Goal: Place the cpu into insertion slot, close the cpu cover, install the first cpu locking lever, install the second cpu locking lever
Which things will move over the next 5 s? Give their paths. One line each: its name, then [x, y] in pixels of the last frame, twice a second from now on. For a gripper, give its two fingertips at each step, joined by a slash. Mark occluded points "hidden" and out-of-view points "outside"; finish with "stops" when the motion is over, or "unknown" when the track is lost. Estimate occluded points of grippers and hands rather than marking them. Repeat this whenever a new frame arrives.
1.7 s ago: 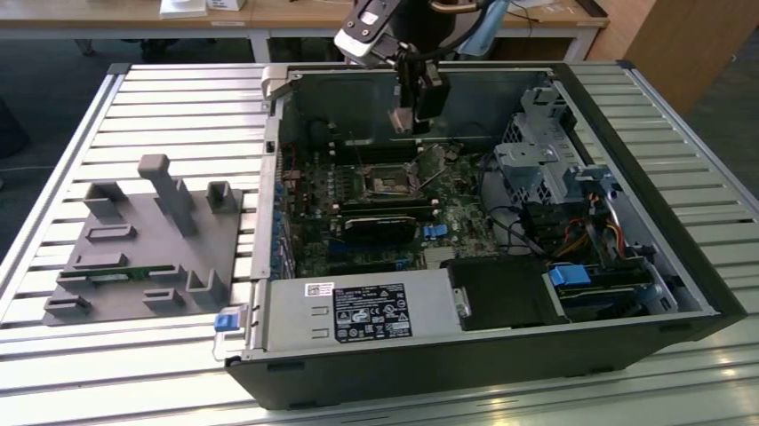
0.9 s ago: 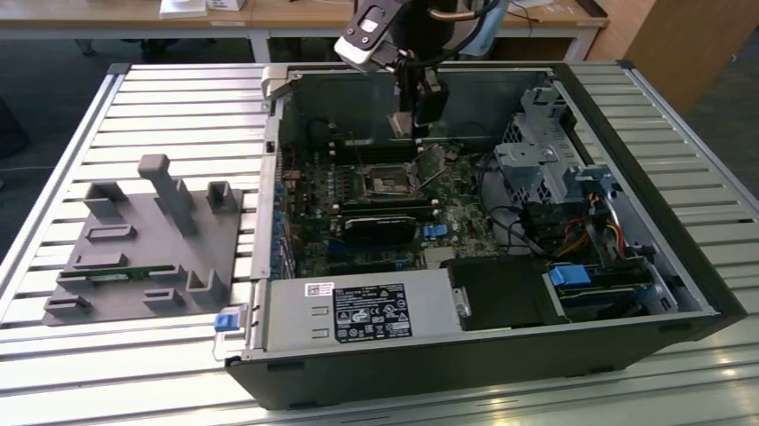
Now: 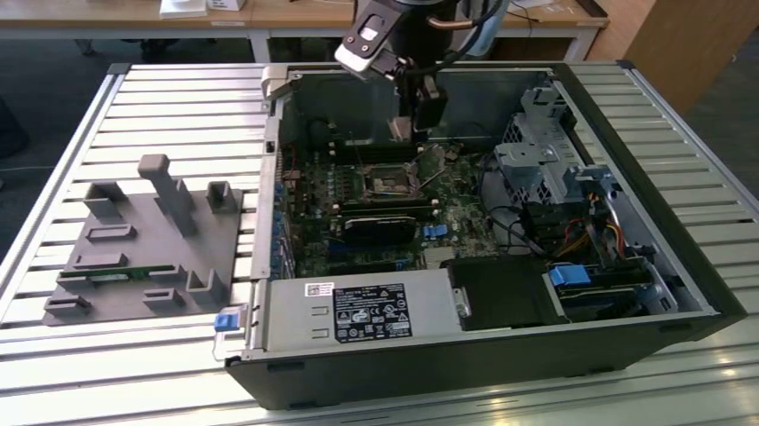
square silver CPU: [404, 128] [404, 129] [403, 131] [403, 132] [403, 133] [403, 133] [403, 135] [402, 137] [402, 139] stops
gripper: [416, 148]/[407, 126] [416, 149]/[406, 127] [416, 150]/[406, 128] [415, 152]/[406, 129] [415, 152]/[406, 130] [415, 153]/[406, 131] [415, 154]/[406, 132] [414, 156]/[405, 134] [414, 158]/[405, 136] [413, 161]/[406, 139] [412, 165]/[406, 143]

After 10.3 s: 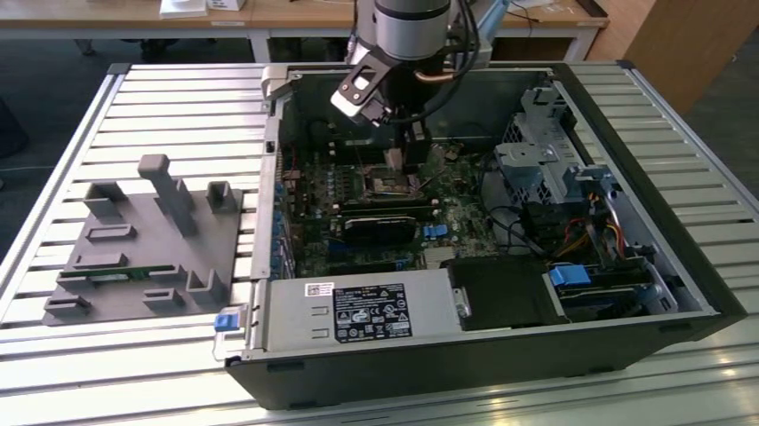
square silver CPU: [397, 159] [397, 160] [396, 162] [395, 164] [394, 166] [393, 168] [393, 169] [392, 171] [391, 172] stops
gripper: [408, 178]/[402, 156] [407, 180]/[401, 158] [407, 181]/[401, 160] [404, 183]/[399, 161] [403, 184]/[398, 162] [402, 186]/[397, 164] [402, 188]/[397, 166] [401, 189]/[396, 168] [398, 189]/[394, 168] stops

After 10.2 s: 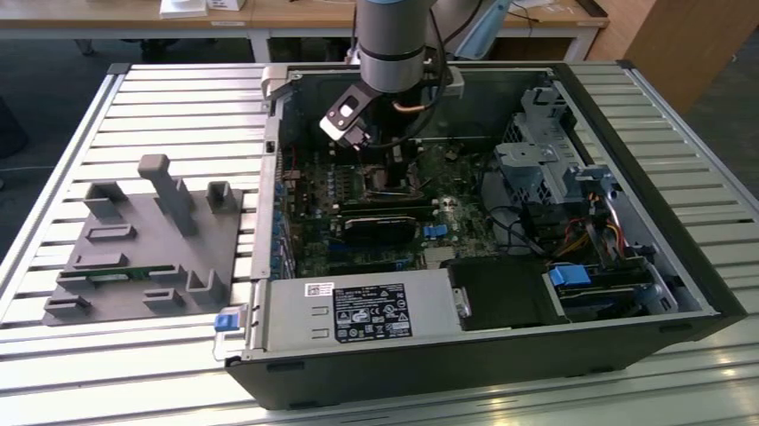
gripper: [392, 192]/[388, 169] [391, 188]/[389, 173] [391, 183]/[389, 177] [390, 180]/[390, 179] stops

